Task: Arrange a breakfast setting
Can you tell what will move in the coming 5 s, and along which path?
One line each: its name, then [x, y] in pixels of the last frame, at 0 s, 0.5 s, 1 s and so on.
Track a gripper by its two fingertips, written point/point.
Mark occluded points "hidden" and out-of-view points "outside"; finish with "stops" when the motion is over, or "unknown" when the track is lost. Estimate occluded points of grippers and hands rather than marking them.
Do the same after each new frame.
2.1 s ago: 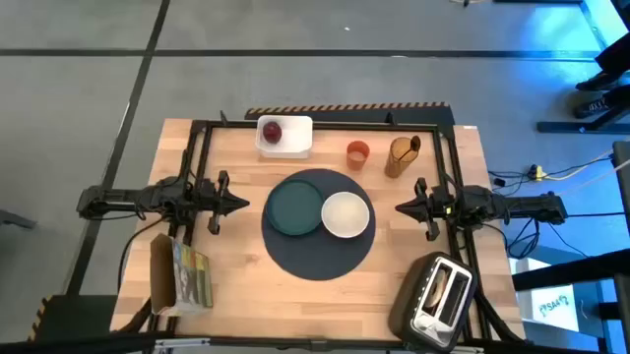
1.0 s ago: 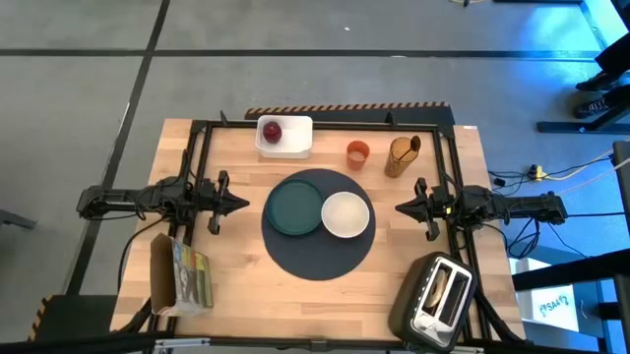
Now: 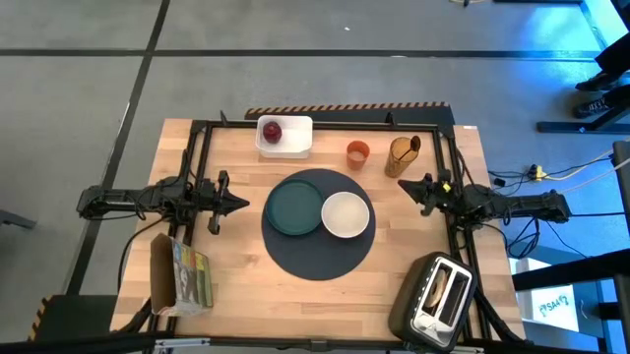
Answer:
yellow cereal box: [181, 276] [181, 276] [181, 276] [181, 276] [181, 276] [181, 276] [181, 276] [181, 276] [181, 276] [197, 271] [223, 263]
robot's left gripper: [250, 204]/[250, 204] [243, 194]/[243, 194] [228, 193]/[228, 193] [183, 206]/[183, 206] [179, 222]/[177, 227] [173, 234]/[169, 239] [179, 243]/[174, 251] [194, 242]/[188, 250] [178, 262]/[169, 267] [180, 263]/[170, 267] [184, 258]/[178, 261]
robot's right gripper: [398, 182]/[398, 182] [411, 167]/[411, 167] [399, 171]/[397, 168] [372, 184]/[372, 178] [350, 193]/[352, 186] [350, 189]/[352, 182] [350, 188]/[353, 179] [351, 184]/[355, 174] stops

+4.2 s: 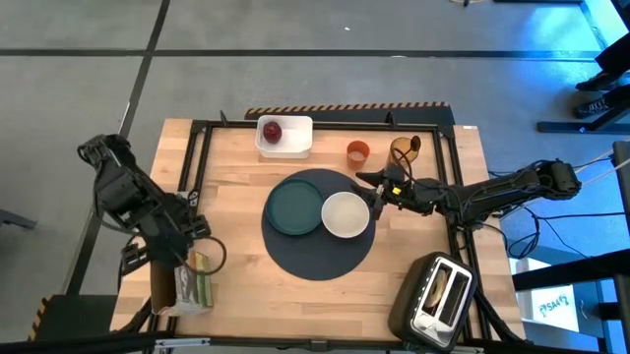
yellow cereal box: [181, 276] [207, 268] [233, 260] [256, 250] [267, 230] [277, 210] [279, 203] [284, 186] [299, 162] [313, 144] [318, 142]
robot's left gripper: [186, 259]/[176, 263] [181, 262]/[171, 266] [197, 260]/[197, 261] [241, 243]/[241, 243] [254, 222]/[254, 222] [259, 191]/[259, 191] [267, 184]/[267, 184] [253, 157]/[253, 162] [241, 157]/[241, 172] [269, 150]/[273, 177] [277, 152]/[279, 181]
robot's right gripper: [351, 184]/[356, 174] [352, 182]/[357, 172] [352, 181]/[356, 175] [345, 200]/[346, 195] [327, 227]/[326, 203] [311, 223]/[313, 196] [293, 219]/[295, 205] [295, 205]/[296, 200] [313, 180]/[313, 175] [313, 169]/[313, 165] [318, 174]/[317, 169]

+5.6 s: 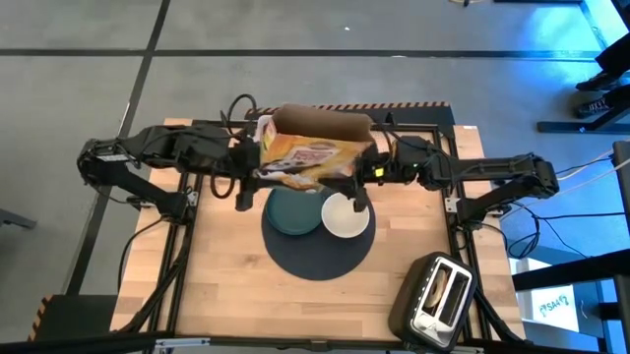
yellow cereal box: [314, 147] [308, 175] [308, 184] [310, 183] [310, 181] [313, 178] [312, 175] [313, 177] [313, 180] [312, 183] [310, 186]
robot's left gripper: [282, 163]/[282, 180] [263, 159]/[261, 174] [279, 160]/[272, 171] [283, 147]/[274, 156] [293, 143]/[283, 150] [294, 143]/[284, 149] [297, 141]/[287, 147] [297, 142]/[286, 147] [298, 144]/[287, 149] [293, 148]/[283, 156] [280, 160]/[273, 171]
robot's right gripper: [319, 180]/[318, 160] [372, 141]/[380, 120] [386, 137]/[395, 118] [385, 142]/[394, 123] [385, 141]/[394, 123] [384, 143]/[393, 125] [384, 146]/[392, 127] [384, 146]/[392, 128] [381, 147]/[389, 129] stops

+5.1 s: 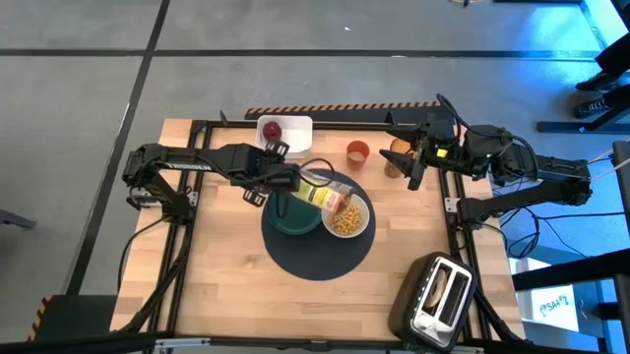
yellow cereal box: [309, 187] [301, 153] [263, 145] [266, 155] [275, 168] [277, 182] [277, 187] [247, 249] [227, 275] [221, 281] [216, 285]
robot's left gripper: [277, 163]/[272, 175] [262, 154]/[263, 169] [259, 164]/[262, 179] [269, 182]/[269, 197] [279, 190]/[279, 205] [264, 179]/[263, 200] [253, 164]/[254, 176] [232, 226]/[232, 227] [212, 268]/[212, 268] [197, 275]/[197, 276] [199, 270]/[192, 275]
robot's right gripper: [380, 150]/[387, 132] [382, 148]/[386, 129] [360, 158]/[363, 139] [316, 176]/[316, 152] [307, 178]/[307, 167] [309, 188]/[309, 187] [309, 193]/[309, 193] [313, 187]/[312, 171] [320, 178]/[324, 164] stops

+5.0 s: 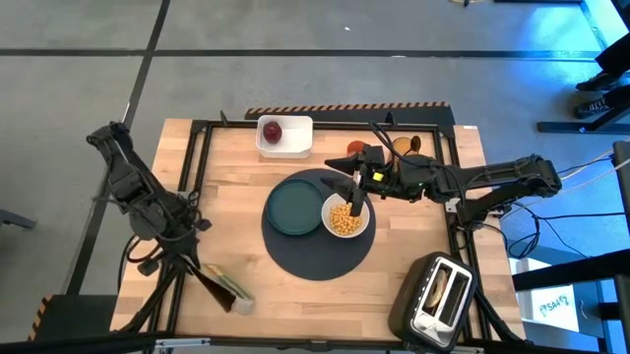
bagel half: [436, 289] [436, 289] [436, 289] [436, 289] [436, 289] [436, 289] hidden hidden [427, 276] [400, 239] [356, 190]
robot's left gripper: [199, 270]/[193, 275] [190, 263]/[180, 271] [198, 212]/[189, 222] [216, 172]/[214, 184] [270, 200]/[267, 212] [293, 202]/[291, 213] [302, 205]/[300, 215] [301, 203]/[300, 213] [303, 192]/[303, 201] [310, 187]/[310, 196] [329, 188]/[328, 200]
robot's right gripper: [321, 176]/[326, 162] [321, 175]/[326, 161] [324, 166]/[331, 154] [364, 168]/[373, 163] [415, 237]/[423, 235] [440, 286]/[456, 283] [436, 283]/[451, 281] [439, 287]/[443, 287] [440, 271]/[440, 271] [411, 229]/[411, 229] [372, 184]/[372, 184]

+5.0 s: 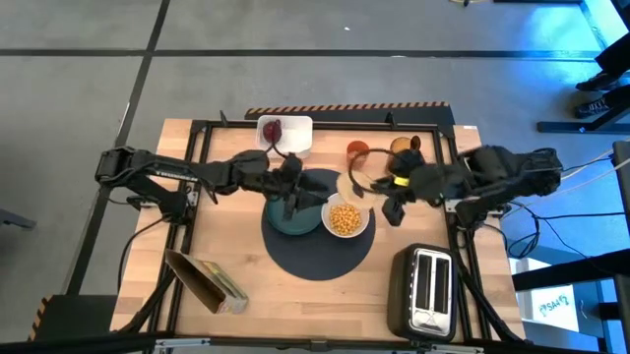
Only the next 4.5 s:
yellow cereal box: [209, 281] [209, 281] [209, 281] [209, 281] [209, 281] [209, 281] [209, 281] [197, 268] stops
bagel half: [356, 190] [340, 182] [319, 194] [293, 197] [282, 202] [288, 210] stops
robot's left gripper: [329, 188]/[328, 200] [329, 170]/[329, 180] [326, 179]/[326, 180] [280, 188]/[281, 189] [272, 191]/[273, 193] [280, 167]/[284, 173] [281, 115]/[288, 118] [268, 121]/[275, 123] [268, 120]/[275, 122] [269, 127]/[272, 128]
robot's right gripper: [372, 184]/[372, 184] [354, 175]/[354, 175] [352, 173]/[353, 169] [366, 165]/[375, 155] [369, 167]/[377, 156] [375, 168]/[382, 156] [380, 149]/[386, 137] [375, 141]/[383, 130] stops

